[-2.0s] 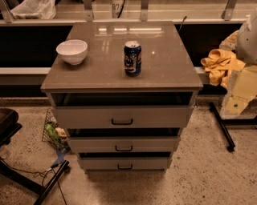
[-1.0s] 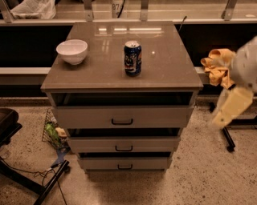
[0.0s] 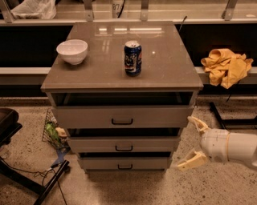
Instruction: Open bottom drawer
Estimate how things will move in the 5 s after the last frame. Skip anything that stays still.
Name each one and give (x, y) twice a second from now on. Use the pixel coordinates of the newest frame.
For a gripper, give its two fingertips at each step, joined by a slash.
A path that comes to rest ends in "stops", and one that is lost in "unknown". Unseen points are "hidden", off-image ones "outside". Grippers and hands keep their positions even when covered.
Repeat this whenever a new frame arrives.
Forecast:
white robot gripper with yellow fingers: (177, 168)/(188, 118) (176, 165)/(193, 118) (173, 175)/(190, 133) (170, 191)/(190, 154) (167, 195)/(185, 162) (162, 194)/(177, 162) (151, 189)/(165, 157) (146, 181)/(160, 153) (145, 177)/(161, 152) (146, 174)/(160, 152) (149, 170)/(156, 154)

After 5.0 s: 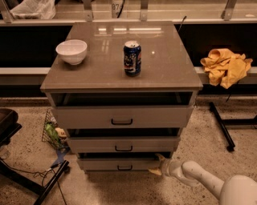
grey drawer with black handle: (124, 162) (124, 163) (124, 163) (124, 164) (124, 165) (124, 166) (124, 169) (124, 168) (124, 168) (124, 170) (124, 171)
white robot gripper with yellow fingers: (149, 170)/(156, 154) (149, 167)/(152, 157) (149, 166)/(151, 159) (149, 167)/(151, 160) (149, 170)/(151, 163) (150, 172)/(152, 165) (150, 175)/(152, 169) (150, 175)/(152, 168) (150, 175)/(152, 168) (151, 177)/(152, 170) (151, 179)/(153, 173)

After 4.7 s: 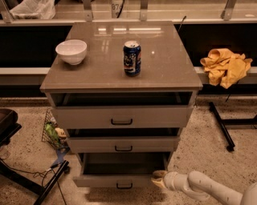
white robot gripper with yellow fingers: (151, 179)/(153, 173) (151, 179)/(152, 173) (151, 180)/(153, 176) (153, 182)/(154, 180) (157, 184)/(156, 182) (156, 183)/(156, 181) (156, 177)/(156, 174) (157, 169)/(157, 166) (153, 166)/(153, 163) (148, 165)/(148, 163) (142, 167)/(143, 164)

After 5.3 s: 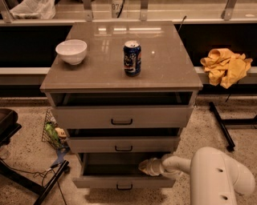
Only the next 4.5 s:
grey drawer with black handle: (124, 171) (124, 172) (124, 174) (124, 178) (124, 182) (124, 183) (124, 184) stops
white robot gripper with yellow fingers: (139, 168)/(139, 166) (140, 170)/(140, 168) (142, 177)/(142, 175) (144, 187)/(145, 184) (147, 197)/(147, 194) (148, 200)/(148, 198) (149, 203)/(149, 201) (151, 203)/(152, 203) (152, 203)/(153, 203) (152, 203)/(156, 197)

